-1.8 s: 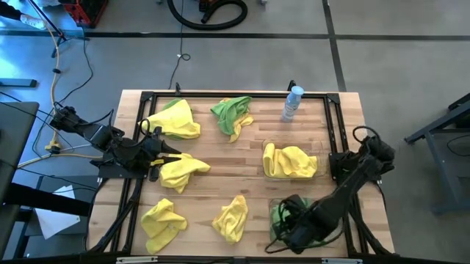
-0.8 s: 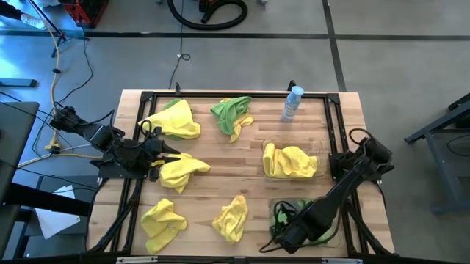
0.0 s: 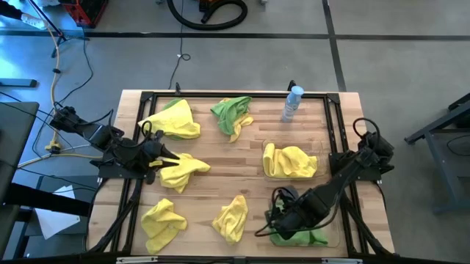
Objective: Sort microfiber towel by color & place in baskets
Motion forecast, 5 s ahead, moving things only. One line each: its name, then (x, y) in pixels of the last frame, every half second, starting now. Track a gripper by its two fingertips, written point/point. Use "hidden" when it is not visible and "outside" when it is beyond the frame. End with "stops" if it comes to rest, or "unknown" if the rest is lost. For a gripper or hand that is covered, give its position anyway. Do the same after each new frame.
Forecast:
yellow towel: (173, 121) (173, 121) (173, 121) (173, 121) (173, 121) (173, 122) (172, 122) (189, 120) (236, 122) (279, 144) (292, 152)
robot's left gripper: (180, 160)/(179, 164) (180, 160)/(179, 165) (188, 145)/(189, 148) (202, 128)/(203, 130) (190, 111)/(196, 114) (181, 119)/(188, 124) (183, 123)/(183, 123) (193, 116)/(193, 116) (230, 119)/(230, 119) (279, 136)/(279, 136) (292, 155)/(292, 155)
robot's right gripper: (276, 217)/(287, 214) (249, 196)/(258, 191) (260, 175)/(266, 165) (281, 157)/(286, 148) (290, 151)/(296, 144) (290, 146)/(297, 140) (290, 143)/(298, 138) (303, 148)/(309, 140) (314, 142)/(318, 134) stops

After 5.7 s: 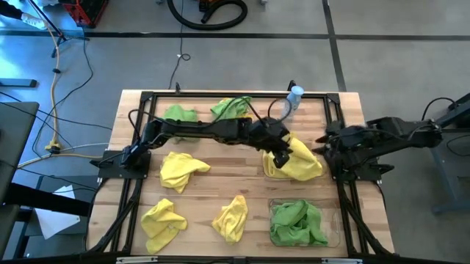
yellow towel: (231, 219) (231, 219) (231, 219) (231, 219) (231, 219) (231, 219) (231, 219) (229, 224) (228, 223) (243, 184) (267, 157)
robot's left gripper: (289, 146)/(292, 151) (275, 143)/(276, 148) (242, 155)/(244, 158) (213, 161)/(214, 164) (198, 157)/(199, 160) (191, 157)/(191, 160) (190, 164)/(190, 167) (189, 167)/(189, 170) (187, 168)/(187, 171) (188, 165)/(188, 168) (189, 160)/(189, 163)
robot's right gripper: (311, 151)/(314, 143) (309, 161)/(313, 155) (305, 156)/(309, 152) (309, 151)/(313, 148) (274, 150)/(274, 149) (243, 180)/(243, 179) (246, 205)/(245, 191) (237, 217)/(230, 205) (231, 230)/(226, 222) (242, 194)/(242, 192) (270, 152)/(270, 152)

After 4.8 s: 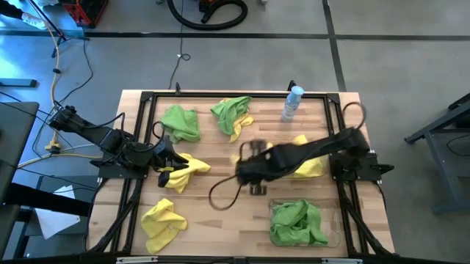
yellow towel: (251, 161) (283, 154) (286, 158) stops
robot's left gripper: (189, 163)/(189, 166) (190, 154)/(190, 157) (192, 154)/(193, 158) (196, 157)/(197, 160) (196, 159)/(197, 162) (194, 165)/(194, 168) (194, 165)/(194, 168) (195, 162)/(195, 166) (196, 159)/(196, 162) (200, 148)/(201, 150) (209, 130)/(209, 131)
robot's right gripper: (251, 167)/(251, 166) (288, 148)/(288, 148) (283, 156)/(283, 156) (280, 161)/(281, 160) (281, 163)/(282, 155) (296, 151)/(305, 147) (293, 164)/(301, 162) (293, 157)/(302, 153) (304, 154)/(313, 150) (308, 153)/(314, 147) (308, 139)/(315, 134)

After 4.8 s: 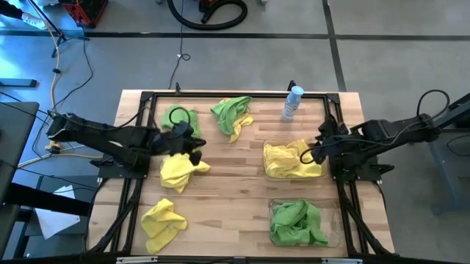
green towel: (181, 123) (181, 123) (181, 126) (180, 135) (221, 150) (253, 178) (262, 187) (271, 195) (308, 217) (311, 215) (307, 215)
robot's left gripper: (206, 142)/(206, 142) (199, 118)/(202, 122) (186, 125)/(187, 132) (186, 142)/(186, 142) (222, 147)/(222, 147) (257, 173)/(257, 173) (266, 171)/(266, 171) (269, 172)/(270, 176) (273, 176)/(274, 183) stops
robot's right gripper: (309, 144)/(315, 138) (306, 138)/(313, 135) (303, 134)/(311, 133) (301, 145)/(308, 142) (288, 161)/(291, 153) (268, 181)/(266, 170) (256, 181)/(255, 174) (275, 186)/(275, 186) (327, 216)/(326, 216) (330, 205)/(330, 205) (328, 222)/(328, 221)

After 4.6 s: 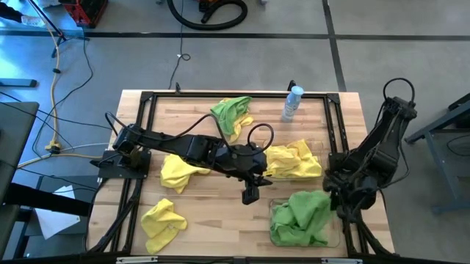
green towel: (310, 213) (306, 215) (305, 216) (307, 217) (306, 218) (304, 217) (299, 219) (295, 221) stops
robot's left gripper: (271, 175)/(272, 182) (271, 175)/(272, 182) (269, 177)/(270, 183) (265, 187)/(266, 193) (251, 183)/(251, 189) (227, 175)/(226, 182) (210, 173)/(209, 180) (207, 179)/(205, 185) (205, 182)/(204, 189) (206, 179)/(205, 186) (207, 177)/(206, 183)
robot's right gripper: (327, 209)/(326, 209) (324, 221)/(324, 220) (319, 224)/(318, 219) (335, 228)/(335, 221) (339, 225)/(340, 223) (328, 220)/(328, 220) (309, 214)/(310, 214) (303, 219)/(303, 219) (306, 226)/(313, 224) (301, 223)/(311, 219) (290, 213)/(300, 211)

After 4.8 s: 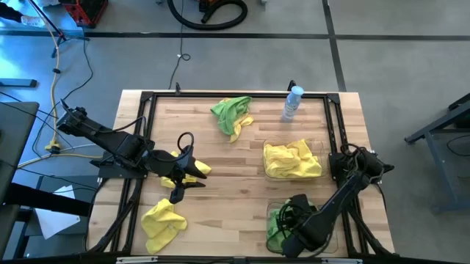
yellow towel: (181, 170) (181, 170) (181, 170) (181, 170) (181, 170) (181, 170) (181, 170) (181, 171) (197, 170) (224, 170) (251, 169)
robot's left gripper: (206, 179)/(205, 185) (207, 176)/(206, 183) (207, 175)/(207, 182) (206, 174)/(205, 180) (189, 175)/(188, 182) (177, 171)/(175, 177) (174, 167)/(172, 173) (175, 162)/(174, 168) (176, 166)/(175, 172) stops
robot's right gripper: (293, 212)/(303, 210) (289, 215)/(298, 213) (294, 215)/(303, 212) (287, 217)/(296, 214) (238, 188)/(246, 183) (197, 165)/(201, 156) (191, 166)/(194, 158) (197, 177)/(198, 170) (217, 180)/(217, 179) (235, 185)/(235, 185) (262, 159)/(262, 159)

